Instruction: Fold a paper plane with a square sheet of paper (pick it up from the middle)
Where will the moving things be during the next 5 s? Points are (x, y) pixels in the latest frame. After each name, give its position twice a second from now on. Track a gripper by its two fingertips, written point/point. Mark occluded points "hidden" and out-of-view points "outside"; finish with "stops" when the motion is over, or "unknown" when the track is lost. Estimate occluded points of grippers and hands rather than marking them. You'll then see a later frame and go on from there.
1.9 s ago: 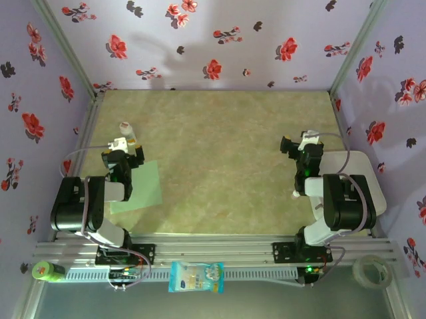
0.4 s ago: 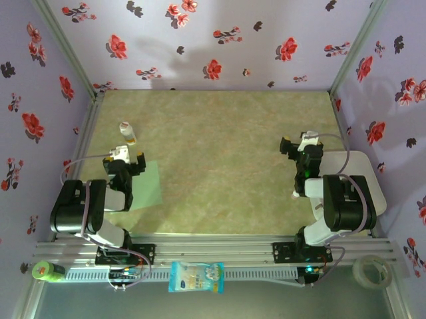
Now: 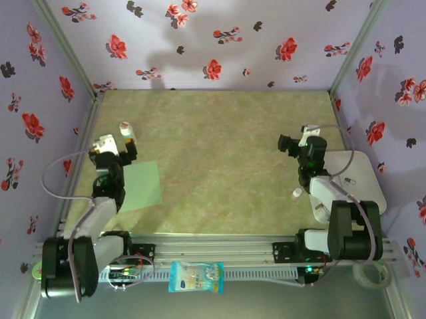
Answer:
light green square paper sheet: (134, 187) (134, 187) (134, 187) (134, 187) (138, 187) (161, 183) (184, 180) (184, 180) (188, 181) (203, 184) (205, 186)
robot's left gripper: (101, 146)/(126, 139) (116, 168)/(136, 156) (123, 189)/(143, 175) (128, 187)/(147, 174) (141, 190)/(161, 180) (177, 184)/(198, 178) (201, 178)/(223, 171) (172, 172)/(194, 168) (179, 179)/(201, 175) (198, 185)/(219, 179) (189, 172)/(212, 168)
robot's right gripper: (285, 136)/(308, 139) (268, 130)/(282, 141) (232, 155)/(249, 161) (221, 164)/(238, 169) (221, 162)/(238, 168) (232, 165)/(251, 171) (250, 165)/(271, 174) (250, 162)/(266, 174) (242, 164)/(259, 176) (244, 170)/(262, 180) (242, 165)/(260, 173)

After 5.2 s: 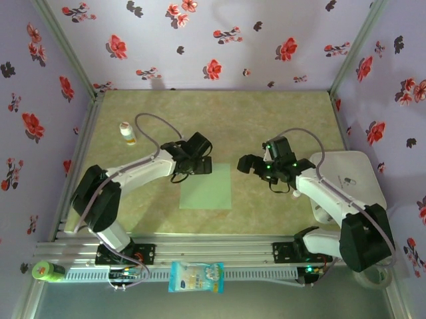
robot's left gripper: (181, 167)/(205, 166) (178, 165)/(201, 164) (186, 171)/(208, 173) (185, 173)/(207, 176) (187, 175)/(208, 177) (193, 181)/(214, 182) (193, 182)/(214, 183) (194, 182)/(215, 182) (194, 179)/(216, 178) (196, 181)/(217, 180) (196, 184)/(217, 183)
robot's right gripper: (241, 166)/(260, 174) (241, 165)/(260, 172) (240, 167)/(260, 173) (238, 168)/(257, 176) (238, 169)/(257, 177) (239, 171)/(258, 179) (239, 173)/(258, 181) (240, 173)/(260, 181) stops

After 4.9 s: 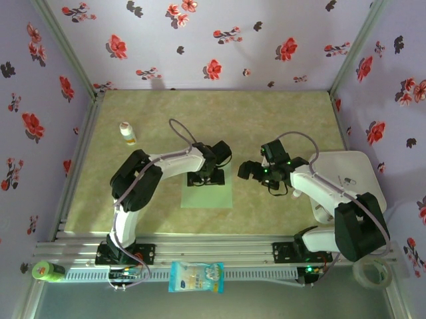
light green square paper sheet: (207, 185) (207, 185) (207, 185) (208, 185) (210, 182) (219, 174) (221, 169) (225, 170) (223, 175) (220, 177) (217, 179)
robot's left gripper: (196, 184)/(217, 183) (196, 184)/(216, 183) (199, 183)/(214, 183) (202, 181)/(211, 181) (205, 176)/(213, 176) (214, 169)/(221, 168) (216, 166)/(222, 163) (221, 168)/(226, 165) (216, 174)/(221, 171) (214, 177)/(221, 173) (204, 179)/(215, 174)
robot's right gripper: (242, 175)/(262, 182) (242, 175)/(263, 182) (243, 175)/(263, 182) (247, 168)/(268, 176) (260, 162)/(281, 171) (260, 162)/(279, 173) (255, 157)/(273, 168) (251, 158)/(268, 170) (244, 154)/(260, 166) (237, 156)/(252, 167) (236, 158)/(250, 168)

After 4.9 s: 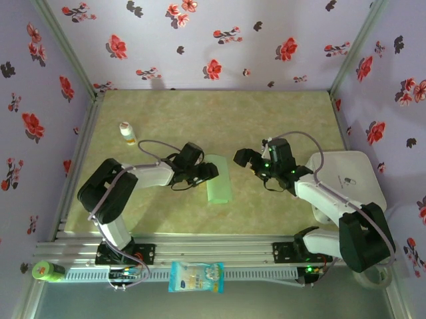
robot's right gripper: (236, 158)/(251, 168) (233, 162)/(246, 171) (230, 162)/(244, 171) (230, 163)/(244, 172) (230, 163)/(245, 172) (230, 164)/(245, 173) (231, 165)/(246, 174) (231, 165)/(246, 174) (231, 166)/(246, 175) (231, 169)/(241, 174) (228, 175)/(228, 175)

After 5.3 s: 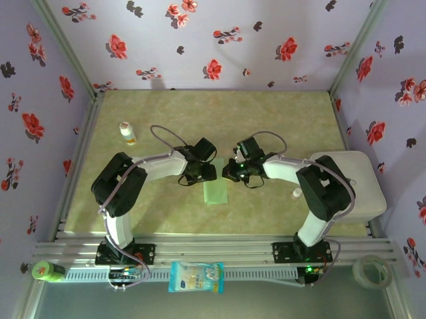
robot's left gripper: (199, 180)/(212, 178) (199, 180)/(212, 178) (199, 180)/(212, 178) (199, 174)/(214, 170) (209, 168)/(212, 167) (212, 165)/(215, 164) (216, 170)/(216, 170) (217, 172)/(217, 172) (218, 173)/(218, 173) (217, 175)/(217, 175) (215, 177)/(215, 177)

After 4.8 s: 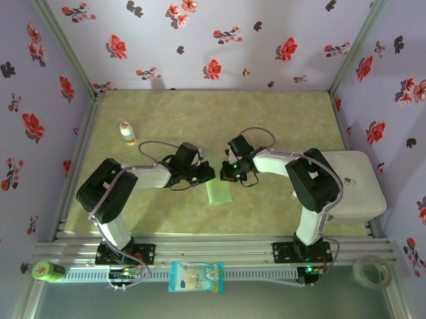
robot's left gripper: (215, 176)/(215, 176) (211, 183)/(211, 183) (210, 184)/(210, 184) (212, 181)/(213, 180) (208, 189)/(208, 189) (214, 185)/(214, 185) (208, 193)/(209, 193) (213, 188)/(213, 188) (211, 196)/(211, 196) (213, 196)/(213, 196) (211, 202)/(211, 202)

